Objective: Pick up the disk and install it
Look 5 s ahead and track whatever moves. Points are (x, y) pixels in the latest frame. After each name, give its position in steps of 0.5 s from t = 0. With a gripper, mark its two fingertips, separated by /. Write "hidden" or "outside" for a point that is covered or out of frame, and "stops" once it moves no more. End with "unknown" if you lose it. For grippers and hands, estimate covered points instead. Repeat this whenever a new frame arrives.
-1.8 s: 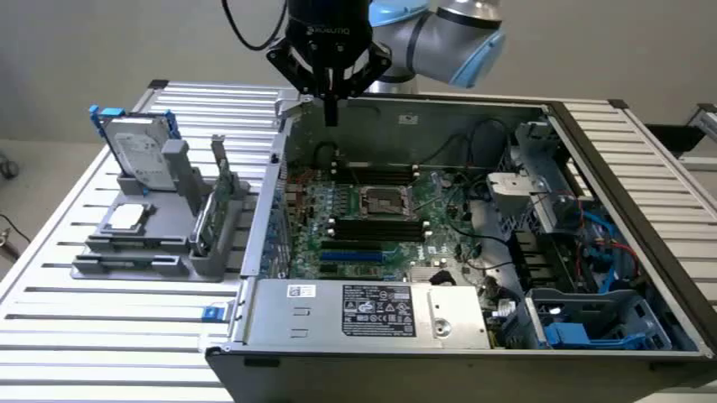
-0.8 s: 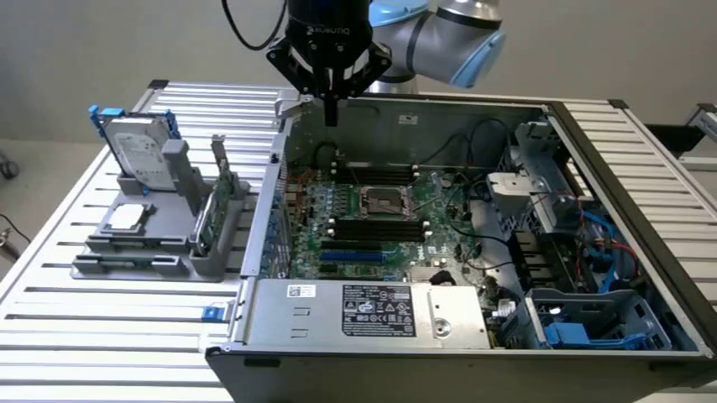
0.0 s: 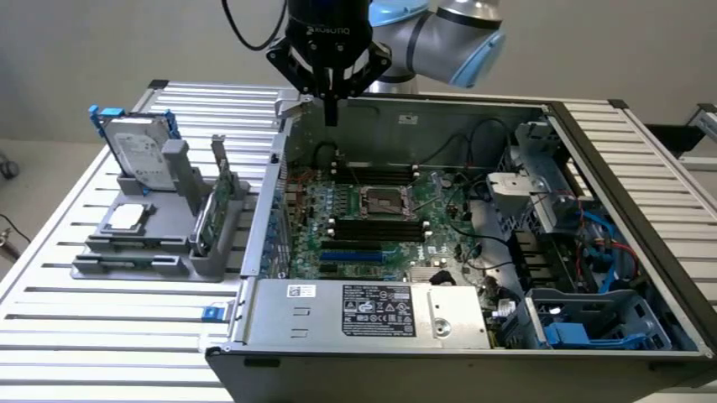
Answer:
black two-finger gripper: (328, 125)/(335, 125) (328, 125)/(335, 125) (328, 125)/(335, 125) (328, 125)/(335, 125) (328, 125)/(335, 125) (328, 125)/(335, 125) (328, 125)/(335, 125) (326, 125)/(333, 125) (318, 124)/(324, 124) (301, 121)/(308, 121) (283, 118)/(290, 118)

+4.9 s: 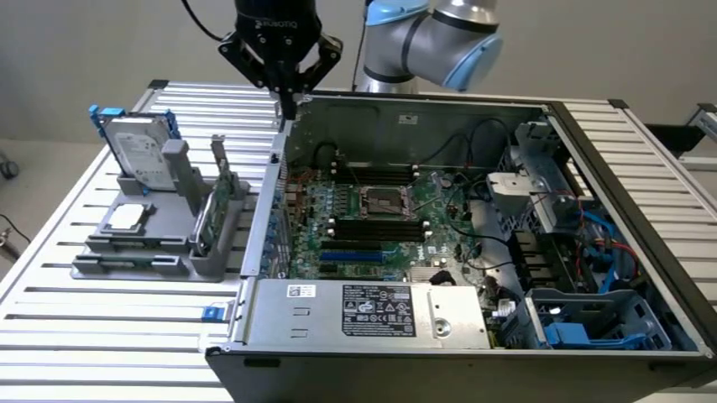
black two-finger gripper: (287, 119)/(294, 119) (269, 115)/(276, 115) (251, 111)/(258, 111) (233, 108)/(240, 108) (218, 106)/(224, 106) (204, 104)/(210, 103) (190, 102)/(196, 101) (176, 101)/(181, 100) (162, 101)/(167, 100) (147, 101)/(153, 99) (133, 100)/(138, 99)

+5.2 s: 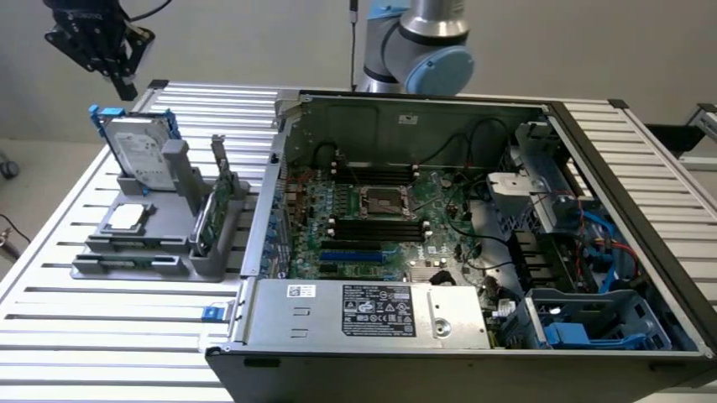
black two-finger gripper: (127, 100)/(132, 98) (120, 99)/(126, 98) (113, 99)/(120, 97) (107, 99)/(113, 96) stops

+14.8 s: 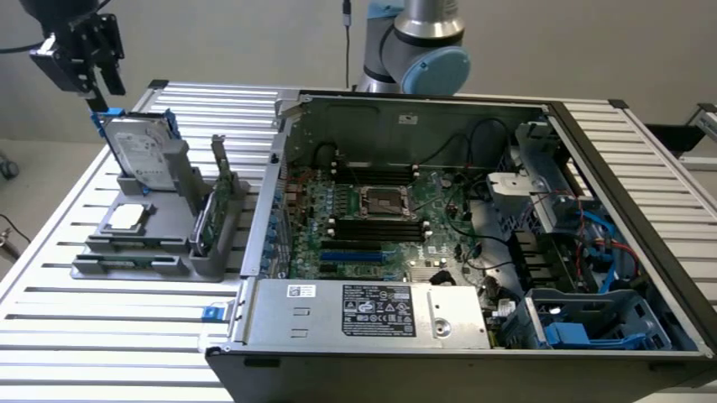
black two-finger gripper: (101, 110)/(119, 94) (102, 115)/(120, 99) (103, 121)/(121, 104) (104, 127)/(122, 110) (106, 130)/(123, 113) (107, 133)/(124, 117) (108, 135)/(125, 120) (109, 138)/(126, 121) (110, 140)/(127, 123) stops

